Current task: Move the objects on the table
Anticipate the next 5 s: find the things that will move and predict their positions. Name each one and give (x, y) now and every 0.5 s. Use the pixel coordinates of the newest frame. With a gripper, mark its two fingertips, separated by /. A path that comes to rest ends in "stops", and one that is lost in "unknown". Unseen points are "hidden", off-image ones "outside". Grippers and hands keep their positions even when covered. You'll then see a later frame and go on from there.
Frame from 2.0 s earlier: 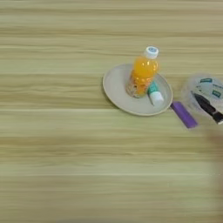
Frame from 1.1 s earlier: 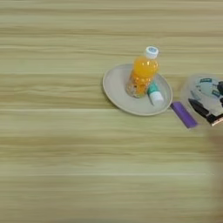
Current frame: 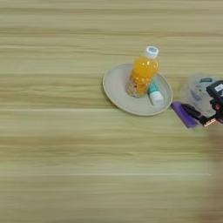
clear tape roll: (204, 95) (205, 95) (206, 96) (210, 100) (215, 97) (221, 89) (213, 90) (189, 94) (152, 103) (116, 97) (91, 97)
robot gripper: (181, 104)/(210, 88) (183, 102)/(208, 89) (185, 101)/(206, 90) (189, 99)/(204, 91) (193, 97)/(208, 90) (198, 92)/(215, 85) (188, 95)/(206, 87) (166, 102)/(184, 92) (133, 115)/(148, 103) (99, 115)/(111, 101) (74, 115)/(84, 101)

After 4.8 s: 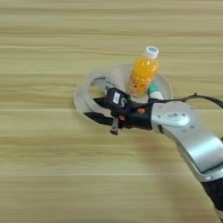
clear tape roll: (100, 95) (77, 101) (76, 99) (74, 97) (75, 98) stops
robot gripper: (83, 113)/(93, 99) (61, 117)/(70, 103) (60, 115)/(68, 100) (60, 112)/(66, 97) (59, 109)/(68, 86) (62, 90)/(78, 60) (96, 55)/(125, 30) (136, 38)/(174, 22) (144, 50)/(179, 39) (136, 57)/(168, 47) (131, 62)/(160, 52)

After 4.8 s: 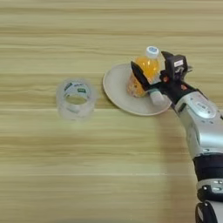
orange juice bottle: (143, 74) (143, 73) (142, 73) (148, 72) (180, 70) (211, 68) (212, 73) (205, 78) stops
robot gripper: (131, 61)/(161, 52) (129, 62)/(158, 54) (127, 63)/(156, 56) (132, 63)/(159, 57) (164, 59)/(188, 55) (197, 55)/(217, 53) (198, 60)/(221, 58) (192, 65)/(218, 62) (190, 66)/(217, 63) (190, 63)/(219, 59) (191, 59)/(221, 54)

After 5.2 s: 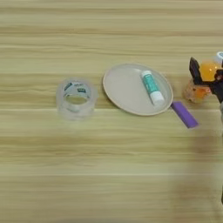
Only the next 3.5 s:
robot gripper: (192, 57)/(221, 52) (183, 47)/(218, 40) (175, 37)/(214, 28) (162, 43)/(200, 32) (143, 69)/(175, 59) (136, 87)/(164, 79) (133, 91)/(161, 83) (134, 91)/(158, 85)

